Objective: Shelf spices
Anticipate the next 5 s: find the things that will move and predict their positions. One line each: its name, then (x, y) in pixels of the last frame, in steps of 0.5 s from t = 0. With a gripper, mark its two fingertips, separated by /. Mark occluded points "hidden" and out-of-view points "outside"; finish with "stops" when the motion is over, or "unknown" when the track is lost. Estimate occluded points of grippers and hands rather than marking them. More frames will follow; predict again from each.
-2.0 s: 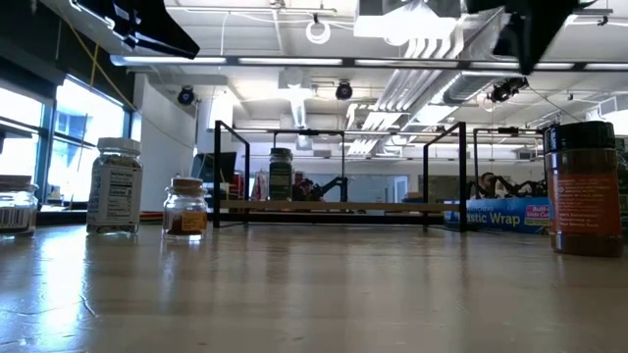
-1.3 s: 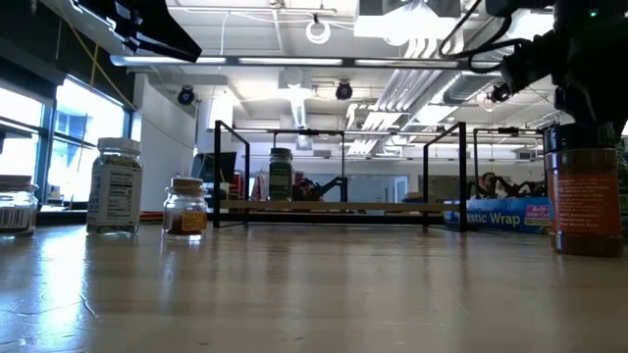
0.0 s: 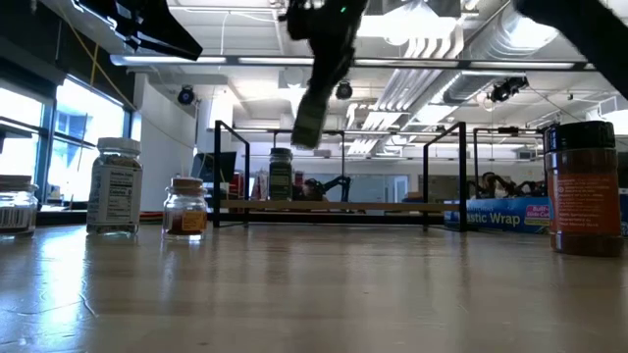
green-label spice jar: (311, 117) (286, 158) (278, 168) (270, 170) (268, 170) (268, 170) (270, 171) (271, 171) (271, 171) (274, 171) (277, 172)
robot's right gripper: (311, 96)/(314, 101) (282, 141)/(285, 143) (275, 145)/(279, 146) (270, 140)/(275, 137) (252, 120)/(253, 121) (258, 177)/(259, 177) (272, 181)/(273, 180) (259, 151)/(259, 151) (244, 145)/(245, 145) (251, 150)/(252, 149) (250, 134)/(251, 134)

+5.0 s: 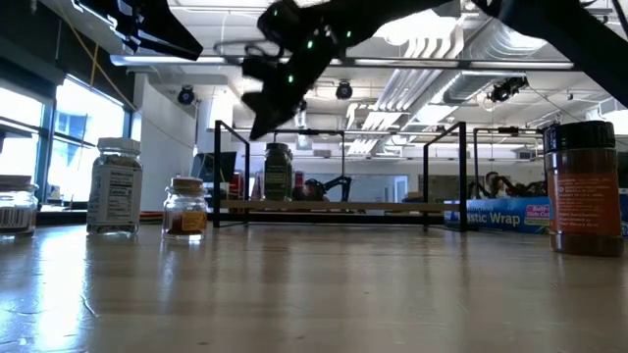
robot's left gripper: (202, 56)/(205, 51) (242, 72)/(245, 70) (271, 137)/(271, 137) (274, 138)/(274, 138) (252, 106)/(252, 106) (233, 100)/(233, 100) (227, 58)/(227, 58) (219, 54)/(219, 54) (217, 65)/(217, 65) stops
robot's right gripper: (250, 134)/(251, 134) (320, 121)/(321, 120) (376, 133)/(377, 132) (379, 109)/(380, 109) (378, 93)/(379, 93) (483, 18)/(478, 25) outside outside outside outside outside

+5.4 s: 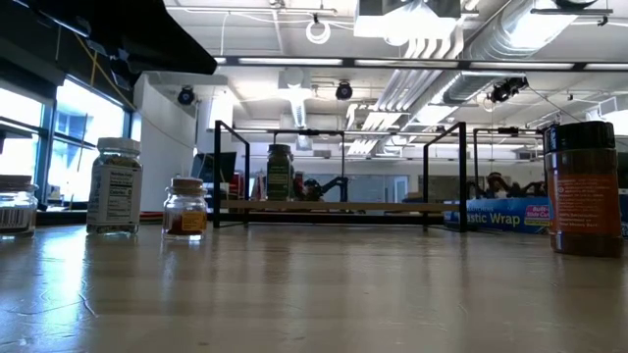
green-label spice jar: hidden (624, 169) (351, 184) (262, 185) (252, 187) (251, 187) (251, 187) (252, 185) (271, 145) (279, 146) (279, 161)
robot's left gripper: (216, 65)/(216, 65) (216, 63)/(216, 63) (208, 59)/(208, 59) (165, 60)/(165, 60) (168, 71)/(168, 71) (254, 78)/(247, 64) (270, 134)/(250, 127) (269, 156)/(255, 154) (277, 132)/(277, 126) (280, 130)/(287, 126) (284, 148)/(290, 147)
robot's right gripper: outside outside (344, 131)/(330, 142) (275, 141)/(269, 135) (327, 104)/(314, 100) (481, 125)/(464, 123) (442, 117)/(440, 124) (438, 117)/(436, 122) (436, 115)/(435, 122) (432, 111)/(431, 118) (430, 109)/(430, 117)

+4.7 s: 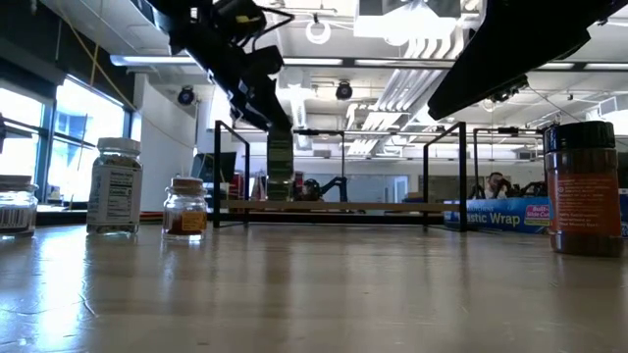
green-label spice jar: (280, 153) (279, 166) (276, 169) stops
red spice jar with black lid: (583, 189) (583, 189) (583, 189) (583, 189) (583, 189) (583, 189) (583, 189) (583, 189) (545, 170) (499, 146) (452, 122)
robot's left gripper: (285, 135)/(291, 130) (285, 148)/(290, 147) (281, 151)/(287, 150) (280, 145)/(286, 146) (281, 118)/(285, 118) (278, 166)/(279, 168) (278, 167)/(278, 170) (271, 150)/(271, 152) (230, 74)/(231, 71) (214, 87)/(215, 87) (216, 91)/(217, 91)
robot's right gripper: (431, 111)/(431, 118) (430, 109)/(430, 117) (430, 109)/(430, 117) (430, 109)/(430, 117) (430, 109)/(430, 117) (428, 107)/(428, 116) (428, 107)/(428, 115) (450, 100)/(441, 107) outside/(580, 62) (593, 141)/(554, 146) (498, 116)/(488, 129)

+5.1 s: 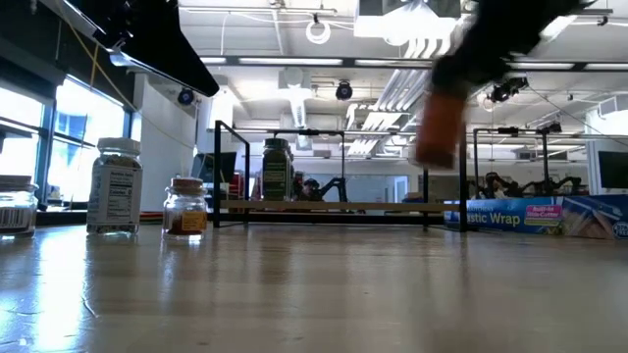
red spice jar with black lid: (443, 118) (331, 129) (314, 166) (318, 174) (318, 176) (317, 177) (317, 172) (318, 170) (314, 173) (316, 177) (316, 177)
robot's left gripper: (216, 91)/(218, 90) (212, 104)/(212, 104) (217, 70)/(218, 69) (209, 60)/(208, 57) (207, 56)/(207, 53) (208, 55)/(208, 52) (208, 54)/(208, 51) stops
robot's right gripper: (429, 85)/(429, 98) (318, 111)/(326, 117) (300, 155)/(307, 158) (307, 163)/(314, 165) (305, 163)/(314, 166) (305, 168)/(314, 170) (302, 153)/(310, 156) (306, 157)/(314, 161) (302, 159)/(310, 164) stops

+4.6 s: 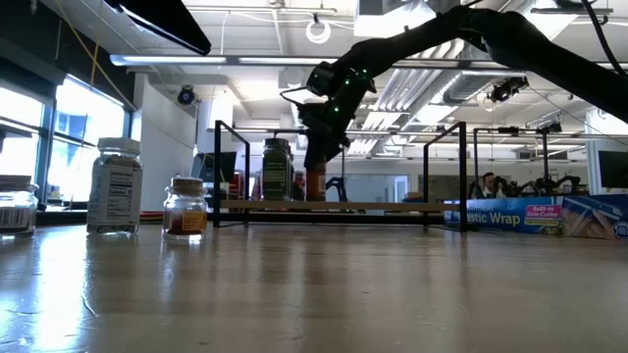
yellow-and-blue-label spice jar: hidden hidden hidden hidden hidden hidden hidden (37, 27) (279, 95) (325, 177) (326, 193)
robot's left gripper: (211, 51)/(211, 48) (211, 51)/(211, 48) (201, 42)/(200, 37) outside outside outside outside outside (308, 58)/(302, 41) (333, 168)/(330, 164) (335, 163)/(332, 157)
robot's right gripper: (304, 166)/(313, 168) (301, 161)/(311, 163) (315, 113)/(323, 115) (351, 46)/(348, 60) outside outside/(420, 25) outside/(419, 22) outside outside outside outside

